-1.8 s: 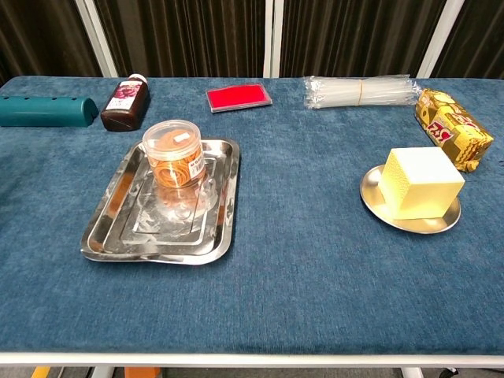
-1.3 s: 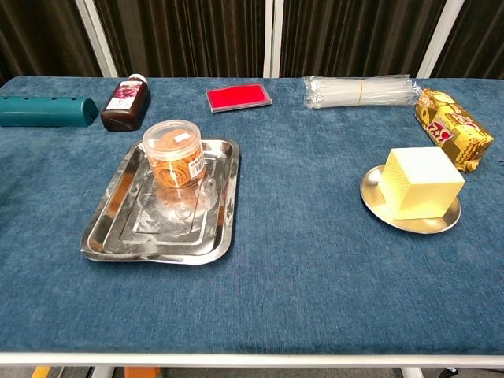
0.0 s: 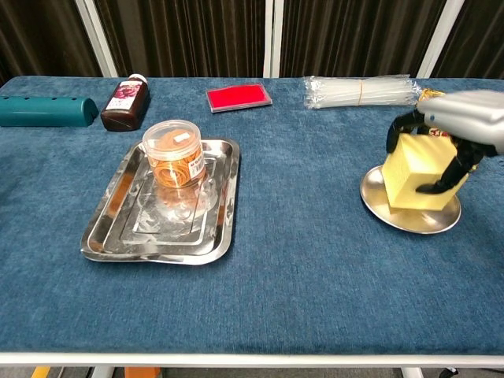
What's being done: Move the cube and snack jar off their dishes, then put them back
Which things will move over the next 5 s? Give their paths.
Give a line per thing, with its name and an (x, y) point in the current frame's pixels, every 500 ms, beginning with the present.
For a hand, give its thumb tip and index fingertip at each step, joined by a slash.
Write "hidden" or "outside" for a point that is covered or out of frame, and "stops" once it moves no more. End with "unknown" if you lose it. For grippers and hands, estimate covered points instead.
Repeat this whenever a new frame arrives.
yellow foam cube: (423, 172) (363, 156) (313, 180) (310, 195) stops
clear jar with orange contents: (175, 154) (175, 154) (175, 154) (175, 154) (175, 154) (175, 154) (175, 154) (175, 153) (200, 138) (245, 121) (295, 129)
left robot hand: outside outside outside outside outside (109, 164)/(149, 80) (148, 171)/(190, 109) (166, 172)/(202, 128) (198, 158)/(231, 120) (242, 141)/(274, 103) (292, 149)/(322, 112)
right robot hand: (417, 190)/(389, 151) (358, 175)/(329, 135) (313, 200)/(272, 144) (360, 178)/(309, 86) (427, 124)/(387, 19) outside outside outside outside outside outside

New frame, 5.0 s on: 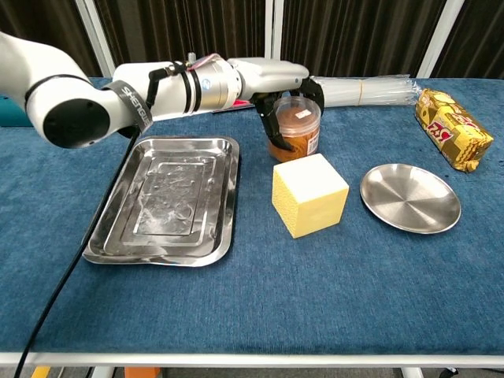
yellow foam cube: (310, 195) (310, 195) (310, 195) (310, 195) (310, 195) (310, 195) (337, 175) (399, 158) (430, 182) (421, 183) (421, 183)
clear jar with orange contents: (295, 129) (289, 139) stops
left robot hand: (292, 149)/(322, 112) (267, 149)/(317, 85) (169, 113)/(202, 29) (5, 161)/(19, 52) outside outside outside outside outside outside (165, 139)/(200, 50)
right robot hand: outside outside outside (465, 169)/(402, 60) (384, 208)/(318, 117) (339, 218)/(289, 149) (352, 189)/(321, 139) (414, 173)/(387, 123) (447, 191)/(419, 128) (446, 183)/(412, 89) outside

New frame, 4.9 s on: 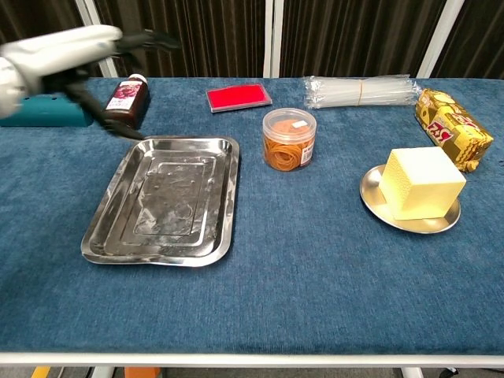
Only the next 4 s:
clear jar with orange contents: (289, 139) (289, 139) (289, 139) (289, 141) (283, 128) (226, 124) (160, 156) (171, 158) (176, 161)
left robot hand: (144, 138)/(179, 45) (247, 145)/(285, 71) (269, 155)/(313, 93) (281, 158)/(317, 117) (280, 141)/(311, 100) (222, 140)/(254, 93) (157, 173)/(186, 121) (137, 164)/(168, 85) outside

